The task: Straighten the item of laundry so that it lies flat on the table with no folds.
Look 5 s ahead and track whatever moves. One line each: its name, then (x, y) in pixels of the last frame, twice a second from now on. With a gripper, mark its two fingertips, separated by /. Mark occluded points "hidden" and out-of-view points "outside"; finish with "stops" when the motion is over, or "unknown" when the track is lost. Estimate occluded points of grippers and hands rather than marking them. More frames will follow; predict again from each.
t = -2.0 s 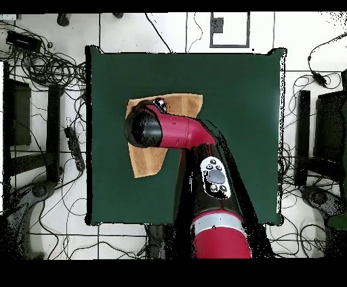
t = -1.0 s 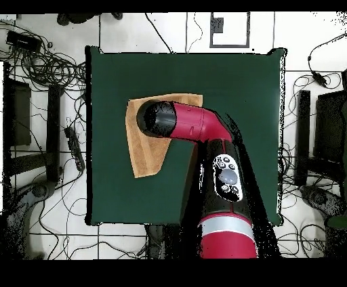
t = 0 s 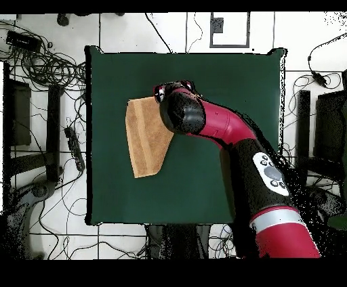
tan towel: (158, 128) (158, 128) (158, 128) (158, 128) (158, 128) (158, 128) (158, 128) (158, 127) (161, 125) (164, 123) (169, 122)
gripper: (164, 84)/(176, 82) (150, 102)/(161, 100) (141, 115)/(141, 115) (144, 107)/(144, 107) (153, 94)/(153, 94) (157, 101)/(157, 101) (154, 116)/(154, 116) (156, 115)/(156, 115) (163, 113)/(163, 113) (169, 113)/(169, 113) (188, 109)/(188, 109)

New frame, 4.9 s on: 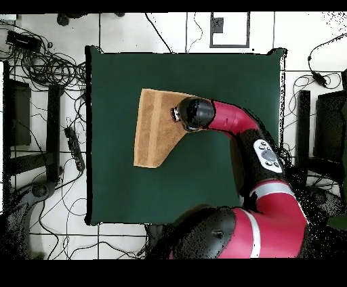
tan towel: (169, 122) (169, 122) (169, 122) (169, 122) (169, 122) (169, 122) (169, 122) (169, 123) (170, 119) (171, 114) (171, 114)
gripper: (183, 111)/(183, 111) (207, 89)/(207, 89) (213, 66)/(213, 66) (197, 71)/(197, 71) (173, 84)/(173, 84) (172, 90)/(172, 90) (175, 102)/(175, 102) (178, 109)/(178, 109) (180, 104)/(180, 104) (179, 89)/(179, 89) (174, 88)/(174, 88)

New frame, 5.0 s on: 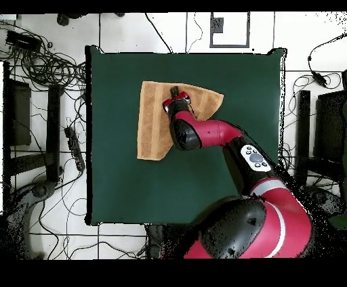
tan towel: (171, 114) (171, 114) (171, 114) (171, 114) (171, 114) (171, 114) (172, 112) (171, 106) (171, 99) (172, 93) (172, 91)
gripper: (173, 89)/(173, 89) (175, 94)/(175, 94) (171, 91)/(171, 91) (151, 92)/(151, 92) (148, 103)/(148, 103) (156, 110)/(156, 110) (157, 105)/(157, 105) (158, 93)/(158, 93) (160, 80)/(160, 80) (162, 71)/(162, 71) (164, 66)/(164, 66)

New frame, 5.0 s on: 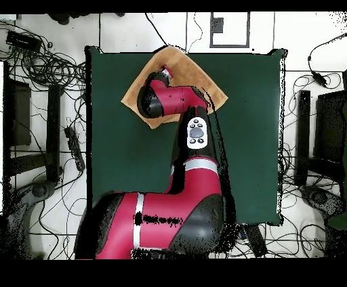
gripper: (164, 67)/(164, 67) (165, 63)/(165, 63) (166, 60)/(166, 60) (167, 59)/(167, 59) (167, 59)/(167, 59) (181, 70)/(181, 70) (183, 66)/(183, 66) (183, 66)/(183, 66) (189, 101)/(189, 101) (196, 109)/(196, 109) (205, 102)/(205, 102)

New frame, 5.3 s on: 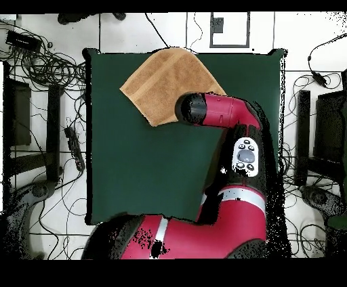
gripper: (207, 101)/(207, 101) (203, 106)/(203, 106) stops

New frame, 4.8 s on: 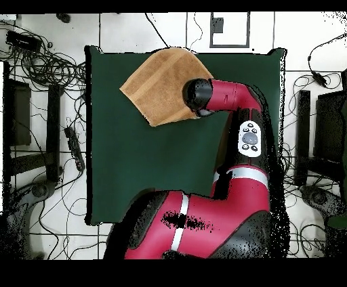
tan towel: (172, 88) (173, 88) (173, 89) (173, 89) (178, 90) (199, 96) (213, 98) (215, 98) stops
gripper: (201, 106)/(211, 102) (205, 103)/(207, 102) (206, 102)/(206, 102) (206, 104)/(206, 104) (214, 108)/(214, 108) (237, 112)/(237, 112) (246, 111)/(246, 111) (248, 110)/(248, 110) (250, 112)/(250, 112) (251, 114)/(251, 114) (249, 116)/(249, 116)

